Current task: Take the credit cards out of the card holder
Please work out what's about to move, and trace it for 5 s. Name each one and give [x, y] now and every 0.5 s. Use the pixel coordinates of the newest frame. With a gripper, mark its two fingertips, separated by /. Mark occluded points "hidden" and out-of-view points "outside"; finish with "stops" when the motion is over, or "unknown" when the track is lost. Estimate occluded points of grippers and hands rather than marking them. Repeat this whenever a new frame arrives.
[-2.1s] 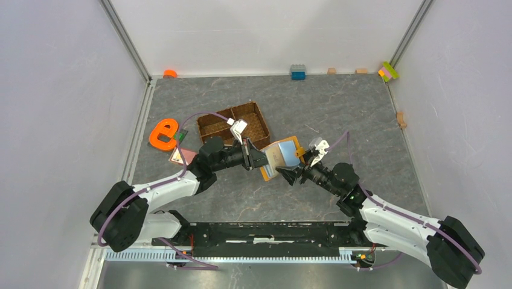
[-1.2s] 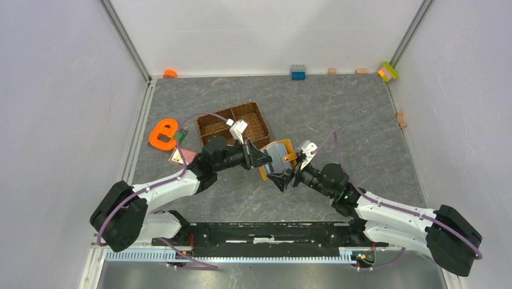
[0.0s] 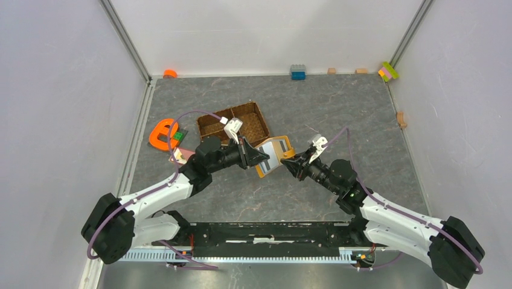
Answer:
orange card holder: [274, 156] [274, 156] [275, 156] [277, 156] [273, 160] [276, 160] [279, 160] [282, 160] stops
gold credit card with black stripe: [280, 151] [280, 152] [281, 153] [283, 155] [279, 159] [281, 160] [283, 160] stops
robot's left gripper: [268, 155]/[268, 155] [268, 156]/[268, 156] [254, 151]/[262, 151] [261, 151]/[265, 153] [273, 157]/[275, 160] [277, 161]/[277, 161] stops
robot's right gripper: [281, 159]/[283, 157] [284, 157]/[285, 156] [287, 157]/[287, 157] [287, 159]/[287, 159] [282, 165]/[282, 165] [282, 166]/[282, 164] [288, 163]/[288, 163] stops

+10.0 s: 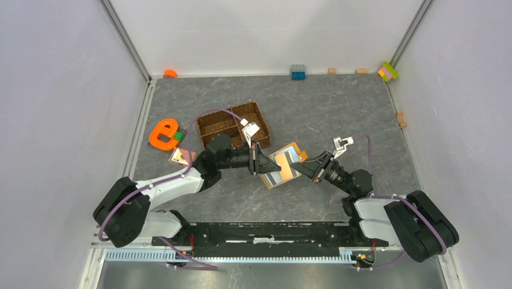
orange card holder: [282, 165] [283, 165] [288, 160] [287, 161] [286, 163] [296, 153] [310, 140] stops
gold credit card with black stripe: [285, 165] [286, 165] [283, 164] [283, 164] [283, 164] [265, 155] [235, 141] [222, 144] [215, 144] stops
robot's left gripper: [281, 168]/[281, 168] [281, 167]/[281, 167] [279, 166]/[279, 166] [278, 165]/[279, 166] [279, 165]/[279, 166] [266, 151]/[266, 151] [231, 142]/[231, 142] [216, 148]/[216, 148] [213, 145]/[213, 145] [220, 143]/[220, 143] [218, 141]/[217, 134]
robot's right gripper: [291, 163]/[291, 163] [293, 163]/[293, 163] [298, 157]/[298, 157] [295, 160]/[295, 160] [294, 161]/[294, 161] [308, 147]/[308, 147] [317, 143]/[317, 143] stops

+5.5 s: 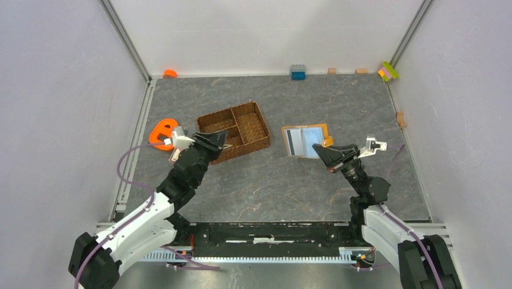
orange card holder: [306, 141] [302, 145] [298, 149] [292, 154] [288, 157] [279, 152] [279, 154] [281, 157] [285, 147] [288, 145] [292, 150]
robot's left gripper: [223, 135]/[226, 131] [257, 142]/[264, 148] [270, 152]/[277, 159] [277, 154]/[281, 160] [275, 155]/[275, 155] [266, 152]/[266, 152] [266, 153]/[266, 153] [269, 157]/[269, 157] [271, 150]/[271, 150] [276, 146]/[276, 146] [280, 148]/[280, 148]
robot's right gripper: [314, 143]/[314, 143] [310, 147]/[310, 147] [308, 149]/[308, 149] [300, 157]/[300, 157] [301, 157]/[302, 153] [304, 154]/[310, 150] [295, 164]/[299, 156] [281, 154]/[284, 149] [280, 151]/[283, 146] [284, 152]/[287, 148] [288, 153]/[289, 151]

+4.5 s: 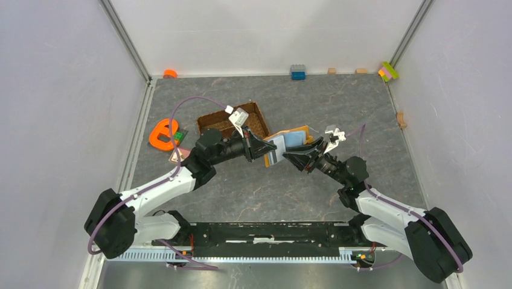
orange card holder: [288, 145] [292, 150] [292, 155] [291, 160] [290, 164] stops
robot's left gripper: [276, 146]/[276, 146] [281, 149]/[281, 149] [282, 154]/[282, 154] [282, 156]/[282, 156] [282, 160]/[282, 160] [285, 161]/[285, 161] [287, 160]/[287, 160] [285, 158]/[285, 158] [285, 158]/[285, 158] [288, 160]/[288, 160] [289, 156]/[289, 157]
robot's right gripper: [284, 152]/[286, 148] [288, 153]/[289, 152] [288, 158]/[288, 158] [289, 164]/[289, 163] [287, 168]/[287, 168] [286, 170]/[287, 169] [287, 172]/[287, 172] [286, 173]/[287, 170] [288, 172]/[288, 170] [290, 169]/[290, 167] [291, 167]/[291, 167]

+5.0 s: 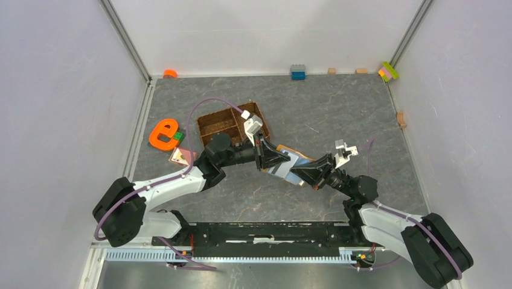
orange card holder: [290, 165] [287, 171] [275, 163] [271, 158] [278, 161] [283, 161] [288, 162] [290, 161] [292, 160] stops
robot's left gripper: [290, 156]/[290, 158] [286, 160]/[286, 160] [272, 152]/[272, 153] [264, 146]/[264, 146] [275, 151]/[275, 151] [278, 153]/[280, 153] stops
robot's right gripper: [291, 167]/[291, 167] [296, 160]/[296, 160] [290, 165]/[296, 155] [287, 165]/[295, 156] [281, 167]/[281, 167] [288, 166]/[288, 166] [290, 167]/[290, 167] [292, 165]/[292, 165] stops

